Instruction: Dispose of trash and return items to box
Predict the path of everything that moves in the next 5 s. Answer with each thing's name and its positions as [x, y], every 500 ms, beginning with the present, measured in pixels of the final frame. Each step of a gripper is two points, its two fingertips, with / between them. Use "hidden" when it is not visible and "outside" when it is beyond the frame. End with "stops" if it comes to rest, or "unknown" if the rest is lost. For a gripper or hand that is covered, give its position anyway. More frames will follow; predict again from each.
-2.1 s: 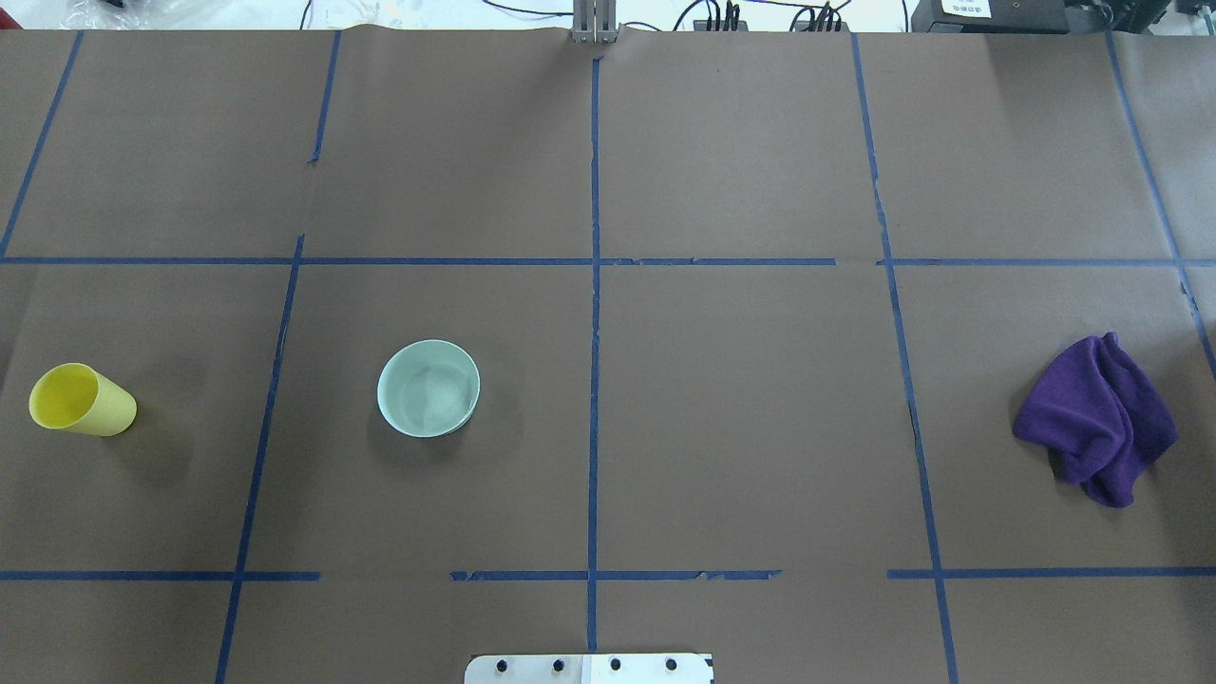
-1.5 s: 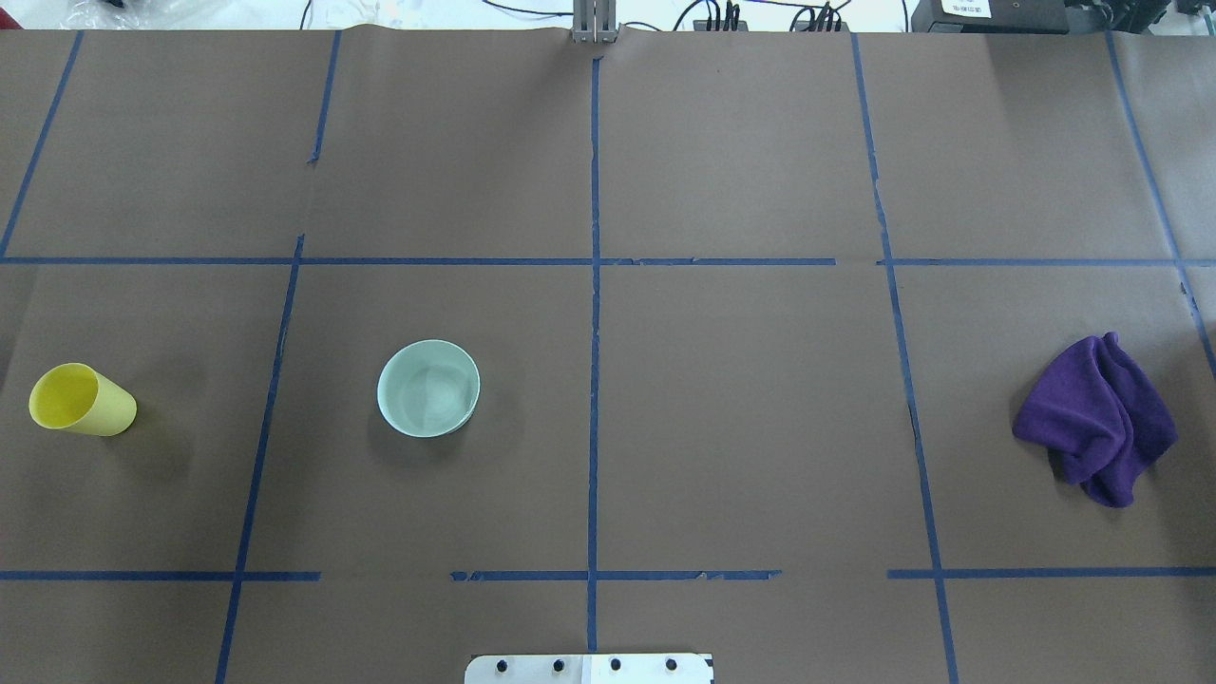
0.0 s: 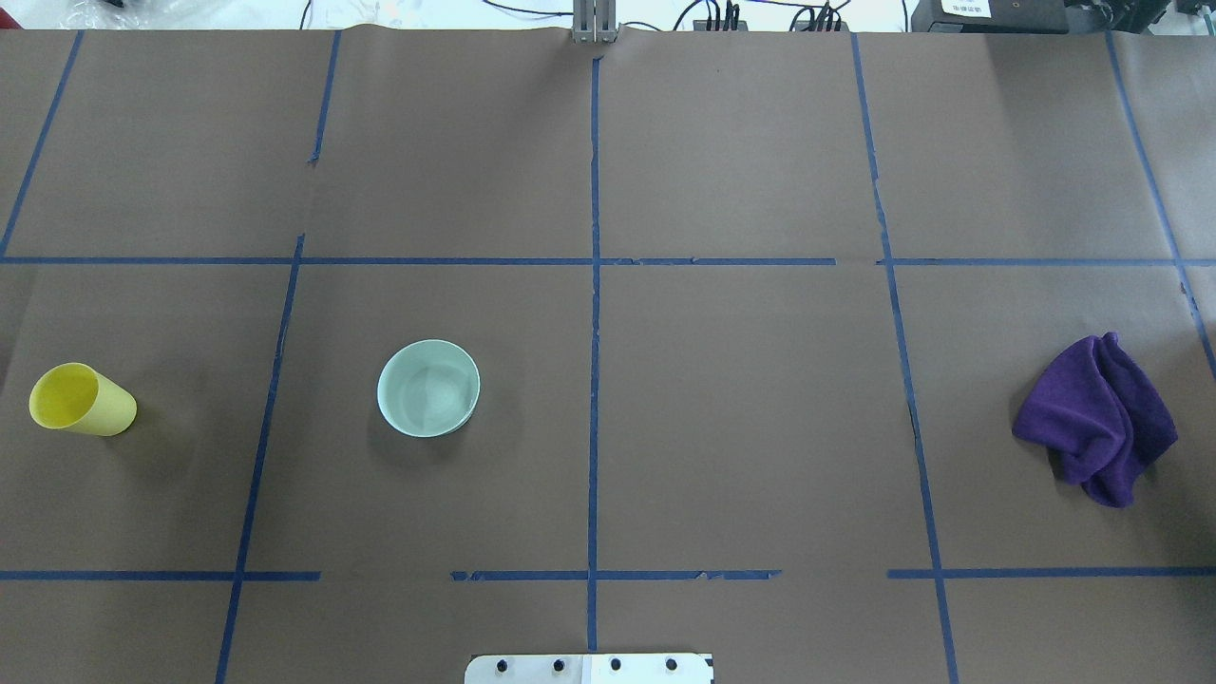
yellow cup: [82, 399] [82, 399] [82, 399] [82, 400] [83, 402] [34, 407] hidden hidden hidden hidden hidden
robot's left gripper: outside outside/[29, 304] [38, 352]/[78, 356] [34, 378]/[69, 382] [56, 390]/[58, 390] outside/[1, 392] outside outside outside outside outside
robot's right gripper: outside outside outside outside outside outside outside outside outside outside [1186, 308]/outside

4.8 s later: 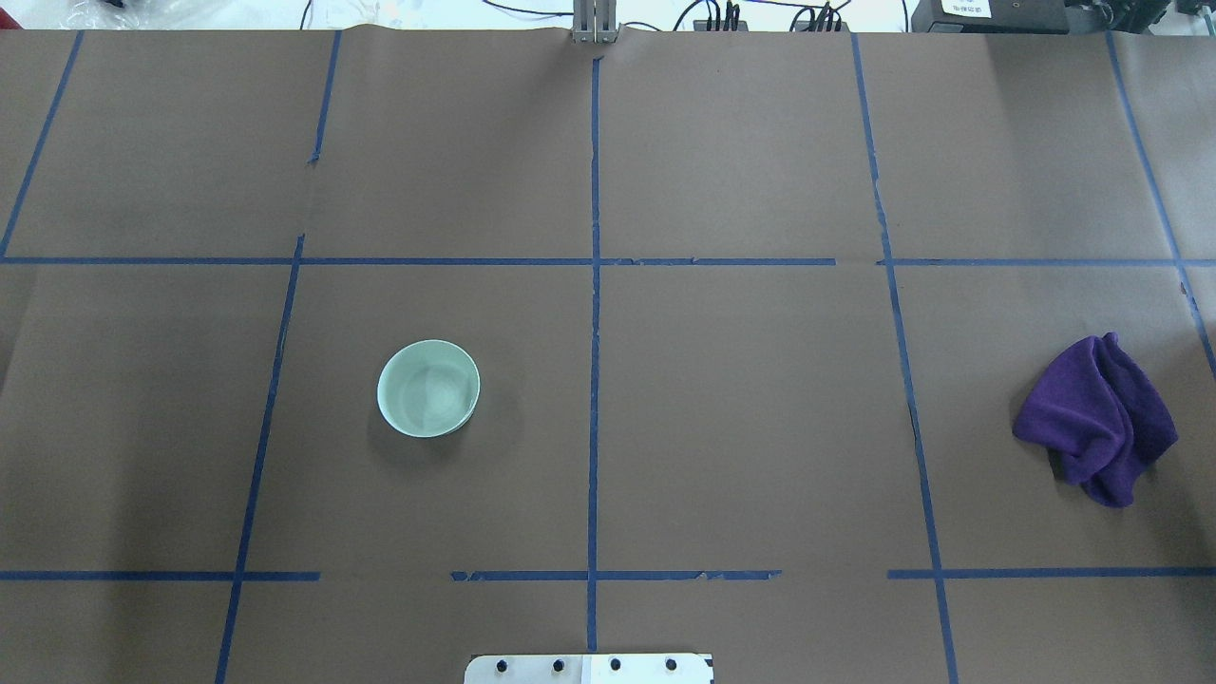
purple cloth: [1096, 418] [1096, 418] [1096, 419] [1095, 424] [1130, 397] [1189, 352] hidden hidden hidden hidden hidden
robot's left gripper: outside outside outside outside outside outside outside outside outside [58, 184]/[128, 201] [277, 287]/[346, 281]
robot's right gripper: outside [1093, 339]/[1165, 330] [1048, 394]/[1112, 381] [1074, 402]/[1083, 400] [1148, 368]/[1148, 367] outside outside outside outside outside outside

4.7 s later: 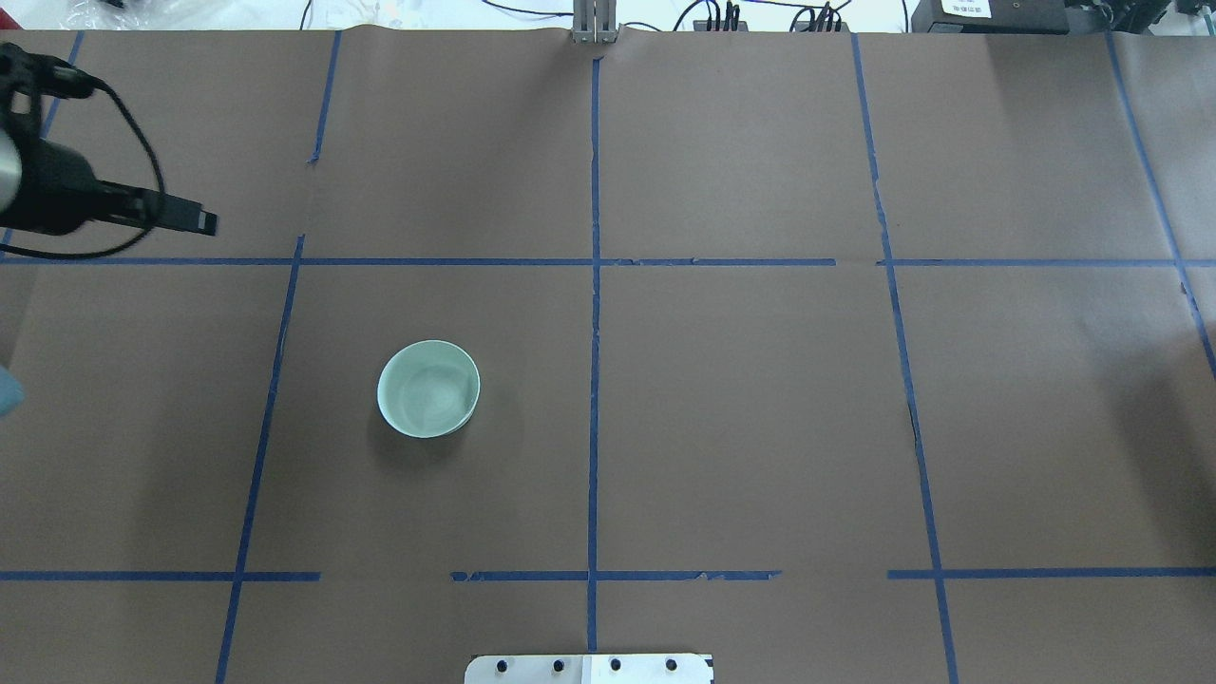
pale green bowl: [428, 388] [428, 388] [431, 386] [442, 383] [425, 349] [284, 284] [86, 248] hidden hidden hidden hidden
robot's left gripper: [136, 212]/[206, 223] [319, 318]/[381, 308] [357, 376]/[408, 365] [385, 391]/[409, 386] [382, 360]/[384, 360] [249, 278]/[251, 278] [30, 223]/[31, 224] outside outside outside outside

